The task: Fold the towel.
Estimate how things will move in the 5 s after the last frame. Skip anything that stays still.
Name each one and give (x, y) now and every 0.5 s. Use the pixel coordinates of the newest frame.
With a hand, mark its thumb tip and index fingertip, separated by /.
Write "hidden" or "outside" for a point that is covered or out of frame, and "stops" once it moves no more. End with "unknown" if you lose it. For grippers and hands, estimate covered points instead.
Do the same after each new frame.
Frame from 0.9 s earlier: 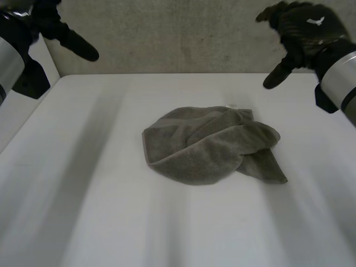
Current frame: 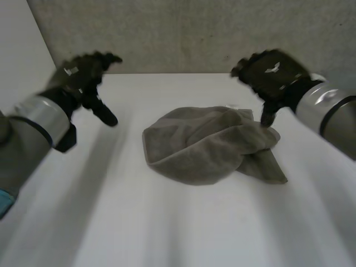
gray towel: (208, 144) (206, 142) (211, 153) (219, 159) (226, 156) (213, 155) (200, 154) (189, 155) (184, 156) (186, 142) (187, 129)
left robot hand: (115, 123)/(121, 60) (134, 160)/(143, 104) (158, 176)/(171, 125) (171, 189)/(185, 141) (174, 209)/(186, 162) (155, 179)/(165, 146) (137, 148)/(144, 129) (120, 136)/(125, 125) (105, 141)/(111, 131) (91, 112)/(99, 101) (77, 83)/(87, 70)
right robot hand: (265, 123)/(233, 75) (216, 144)/(196, 115) (210, 158)/(193, 137) (226, 154)/(212, 134) (237, 140)/(229, 123) (234, 155)/(220, 137) (231, 169)/(212, 152) (237, 171)/(216, 148) (256, 151)/(239, 117) (278, 122)/(263, 96) (300, 92)/(287, 76)

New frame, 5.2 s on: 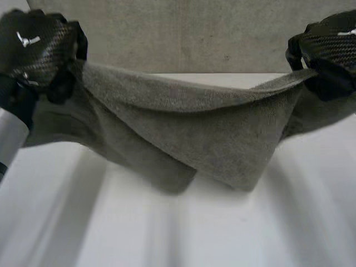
gray towel: (188, 123) (189, 127) (189, 131) (190, 135) (192, 140) (192, 141) (192, 141) (192, 141) (190, 144) (188, 147) (188, 146)
left robot hand: (72, 71)/(82, 58) (85, 104)/(95, 91) (99, 136)/(109, 124) (108, 164)/(119, 149) (99, 173)/(116, 141) (103, 186)/(125, 151) (109, 184)/(127, 154) (113, 175)/(122, 154) (100, 171)/(111, 143) (83, 166)/(103, 124) (85, 164)/(102, 128)
right robot hand: (309, 80)/(296, 67) (292, 112)/(279, 99) (276, 144)/(263, 130) (266, 169)/(253, 155) (282, 170)/(272, 156) (285, 171)/(275, 158) (284, 173)/(274, 160) (285, 171)/(275, 157) (286, 171)/(275, 157) (283, 177)/(272, 164) (283, 177)/(272, 164)

